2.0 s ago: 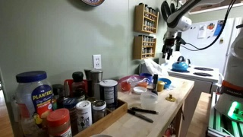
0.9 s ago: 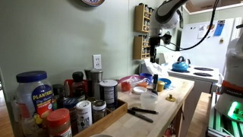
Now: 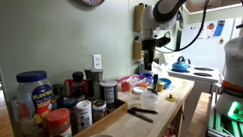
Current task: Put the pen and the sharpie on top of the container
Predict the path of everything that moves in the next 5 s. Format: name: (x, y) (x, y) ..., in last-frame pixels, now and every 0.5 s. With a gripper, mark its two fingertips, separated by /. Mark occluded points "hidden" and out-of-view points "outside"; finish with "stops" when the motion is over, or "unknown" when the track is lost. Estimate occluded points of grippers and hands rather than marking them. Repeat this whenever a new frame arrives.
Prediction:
black pen: (145, 111) (145, 111) (145, 111) (145, 111) (145, 111) (145, 111) (144, 110) (143, 105) (146, 97) (151, 87) (152, 86)
gripper: (146, 70)/(149, 71) (139, 78)/(147, 82) (138, 79)/(146, 84) (133, 89)/(140, 96) (132, 97)/(139, 106) (133, 102)/(138, 109) (135, 106)/(137, 109) (134, 105)/(135, 106) (136, 96)/(137, 97) (145, 83)/(145, 84) (145, 83)/(145, 83)

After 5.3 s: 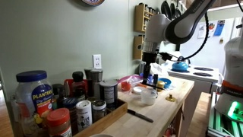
gray sharpie with black cap: (140, 116) (140, 116) (140, 116) (140, 116) (140, 116) (140, 116) (140, 116) (140, 115) (141, 111) (144, 101) (147, 91)
gripper: (144, 83)/(144, 84) (144, 86)/(144, 86) (142, 87)/(142, 88) (142, 86)/(142, 90) (140, 78)/(139, 84) (135, 88)/(137, 96) (138, 102)/(141, 112) (137, 109)/(139, 116) (137, 110)/(137, 112) (138, 102)/(138, 104) (143, 90)/(144, 92)

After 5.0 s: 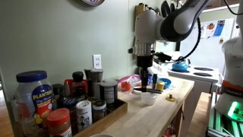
gray sharpie with black cap: (147, 91) (151, 87) (151, 88) (150, 89) stops
gripper: (143, 90)/(144, 92) (148, 86)/(148, 87) (147, 86)/(147, 87) (147, 89)/(147, 90) (148, 90)/(148, 92) (147, 90)/(147, 91) (146, 89)/(147, 93) (144, 84)/(145, 91) (143, 80)/(144, 87) (148, 69)/(147, 73) unknown

